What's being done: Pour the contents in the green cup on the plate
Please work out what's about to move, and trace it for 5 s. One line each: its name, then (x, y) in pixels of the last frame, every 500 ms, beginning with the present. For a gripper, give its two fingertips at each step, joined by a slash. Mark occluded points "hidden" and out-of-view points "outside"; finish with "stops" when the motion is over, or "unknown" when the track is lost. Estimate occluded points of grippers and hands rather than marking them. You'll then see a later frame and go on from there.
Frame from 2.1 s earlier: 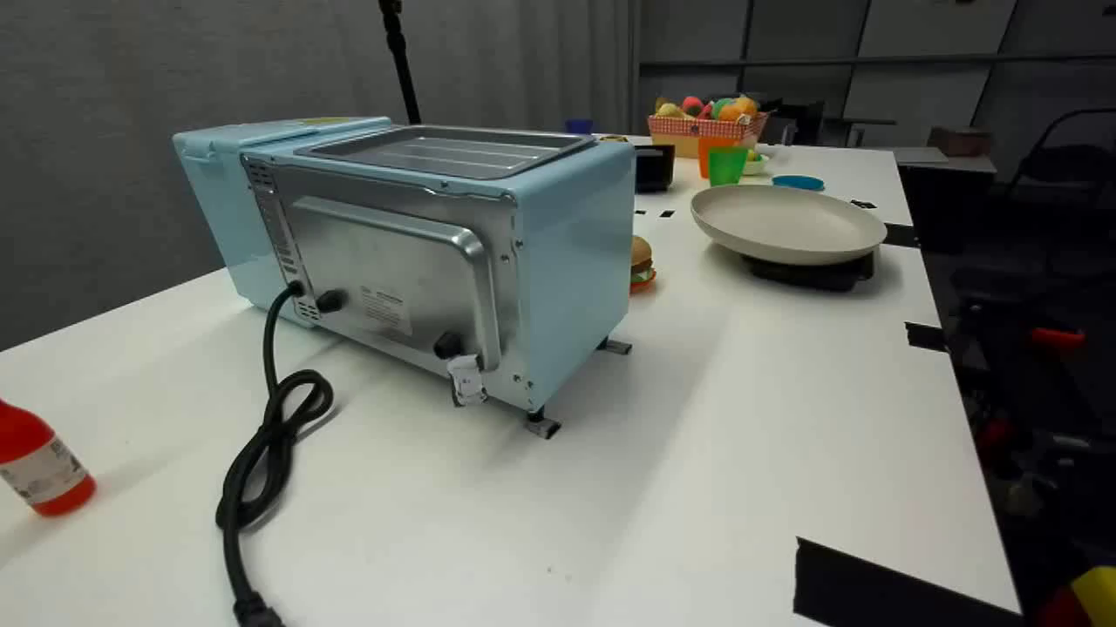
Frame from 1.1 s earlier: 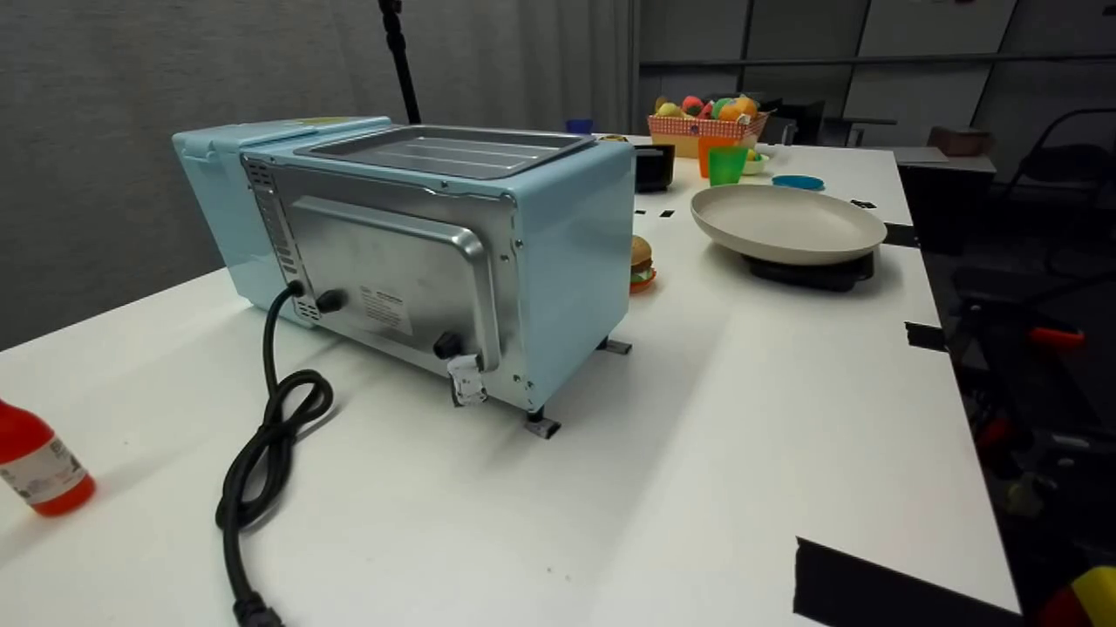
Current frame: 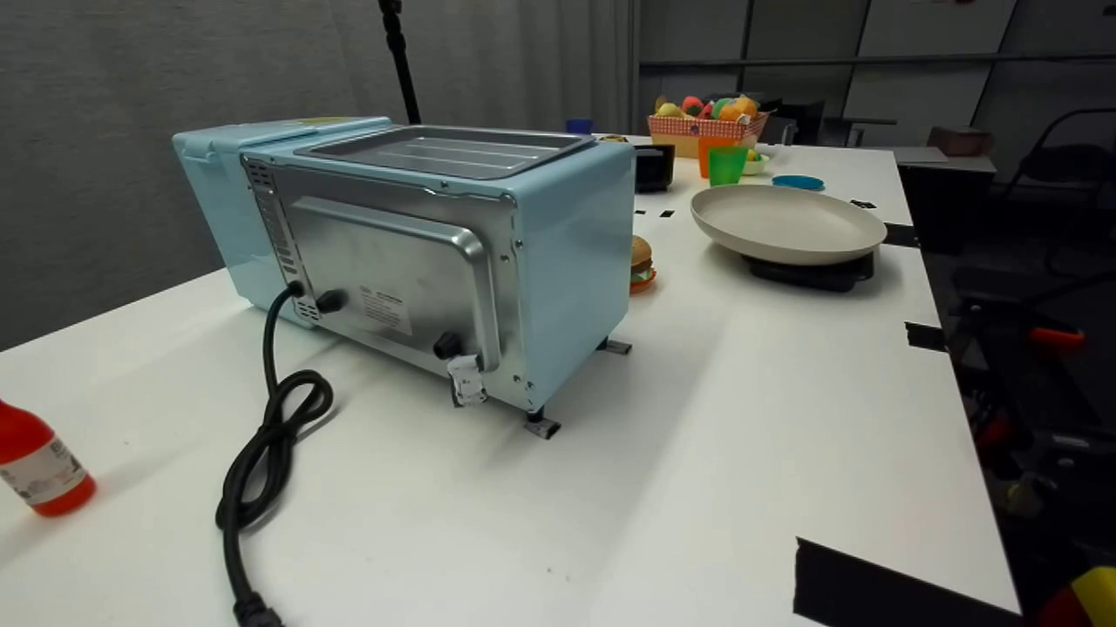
gripper: outside outside outside outside outside (777, 23)/(737, 26) (779, 39)/(736, 47) (780, 41)/(736, 51) (780, 38)/(735, 48) (780, 40)/(735, 51) (787, 79)/(743, 92)

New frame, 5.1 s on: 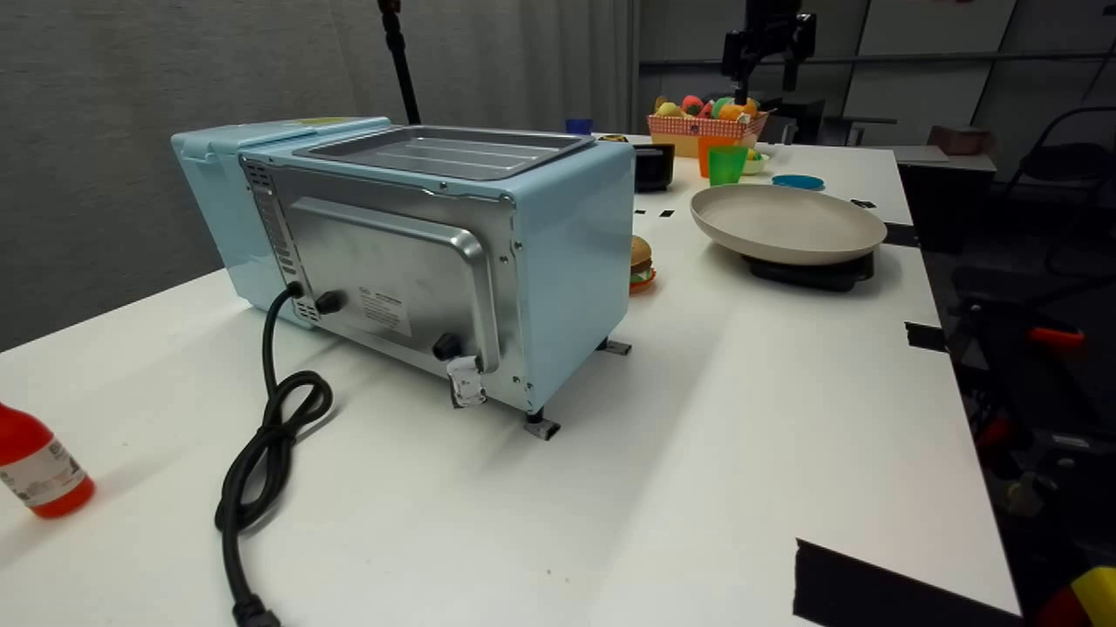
green cup: (727, 167) (727, 167) (727, 167) (727, 167) (727, 167) (727, 167) (728, 167) (729, 165) (725, 159) (713, 136) (698, 111)
gripper: (787, 91)/(744, 105) (780, 111)/(736, 126) (771, 121)/(728, 135) (765, 133)/(722, 144) (761, 140)/(718, 150) (758, 147)/(715, 157) (756, 150)/(714, 160) (752, 155)/(715, 165) (747, 153)/(714, 162) (735, 121)/(702, 129) (716, 96)/(683, 104)

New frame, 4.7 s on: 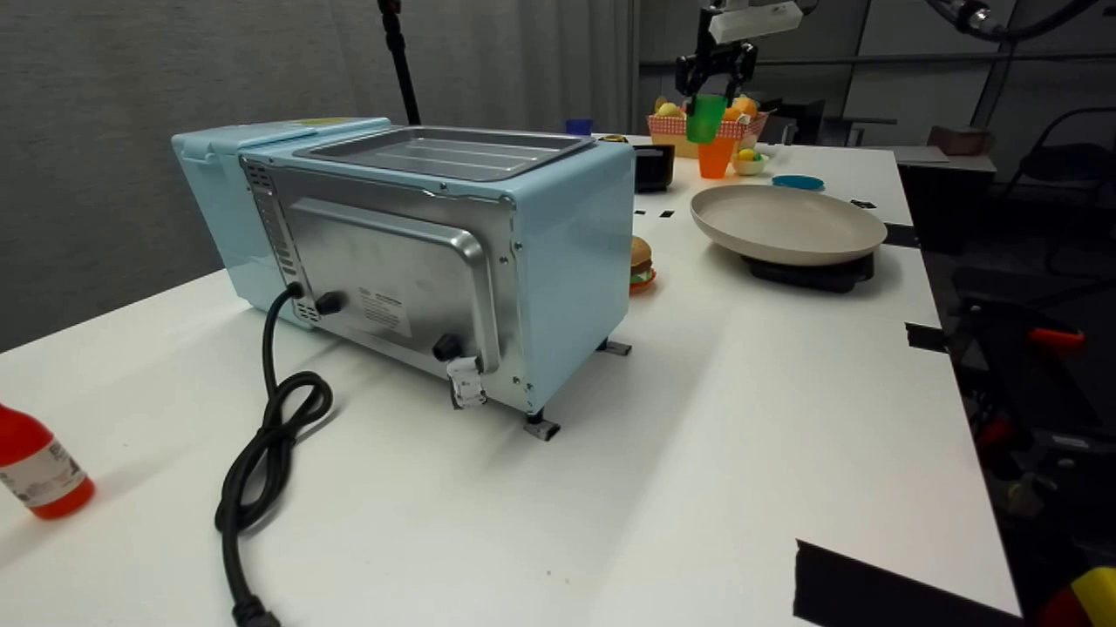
green cup: (704, 118) (693, 104) (709, 106) (748, 117) (804, 135) (831, 154) (818, 163) (811, 153) (815, 144) (816, 129) (809, 123)
gripper: (726, 106)/(693, 113) (713, 89)/(680, 97) (724, 85)/(694, 95) (767, 100)/(743, 110) (827, 115)/(810, 125) (851, 133)/(834, 144) (833, 151)/(808, 159) (827, 141)/(796, 142) (840, 139)/(802, 133) (845, 132)/(801, 119) (839, 127)/(791, 111)

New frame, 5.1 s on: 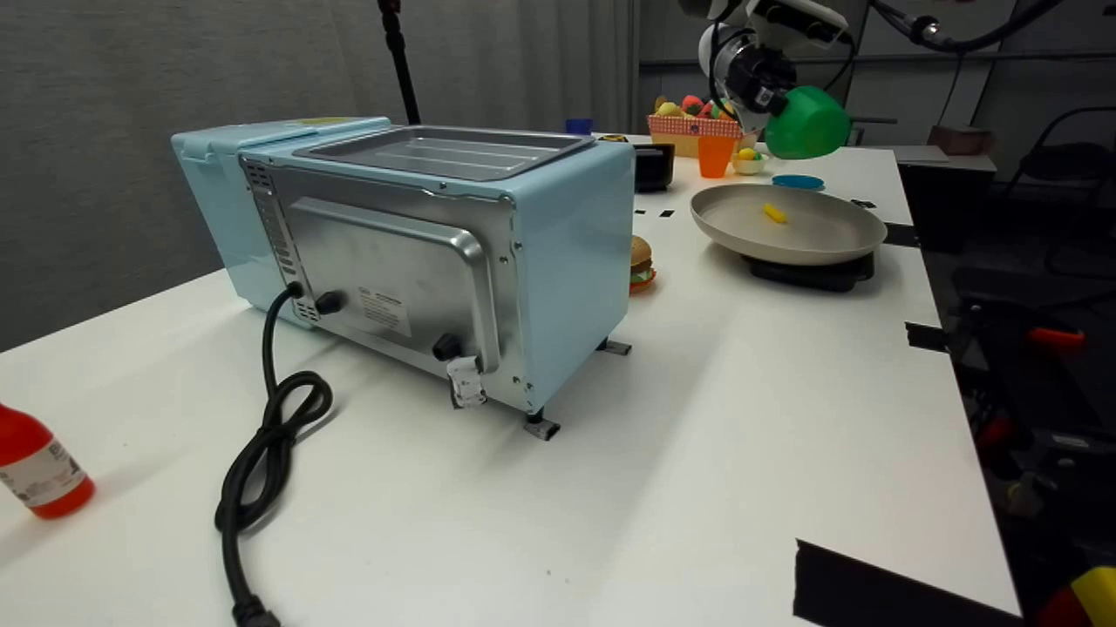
green cup: (807, 124) (796, 122) (790, 122) (777, 112) (766, 102) (758, 85) (744, 66) (722, 91) (700, 118) (698, 140) (709, 159)
yellow toy fry: (774, 212) (777, 216) (811, 219) stops
gripper: (837, 129)/(789, 113) (827, 128)/(777, 111) (823, 128)/(772, 109) (805, 117)/(751, 94) (807, 115)/(754, 93) (791, 93)/(742, 70) (777, 66)/(734, 48) (748, 91)/(708, 85) (722, 106)/(687, 111) (718, 128)/(685, 139) (730, 143)/(697, 155)

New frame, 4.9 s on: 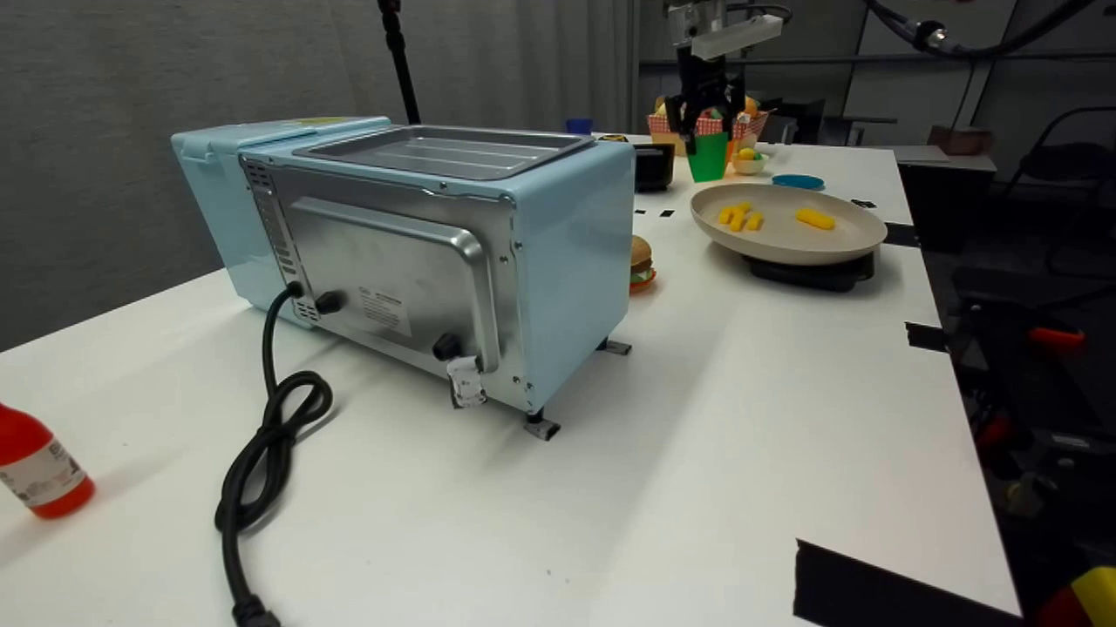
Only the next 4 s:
green cup: (708, 157) (715, 169) (720, 177) stops
gripper: (728, 141)/(696, 154) (737, 153)/(705, 165) (740, 163)/(708, 176) (748, 154)/(708, 170) (749, 138)/(708, 152) (741, 97)/(699, 107) (735, 66)/(694, 72) (765, 44)/(728, 47) (778, 37)/(742, 39)

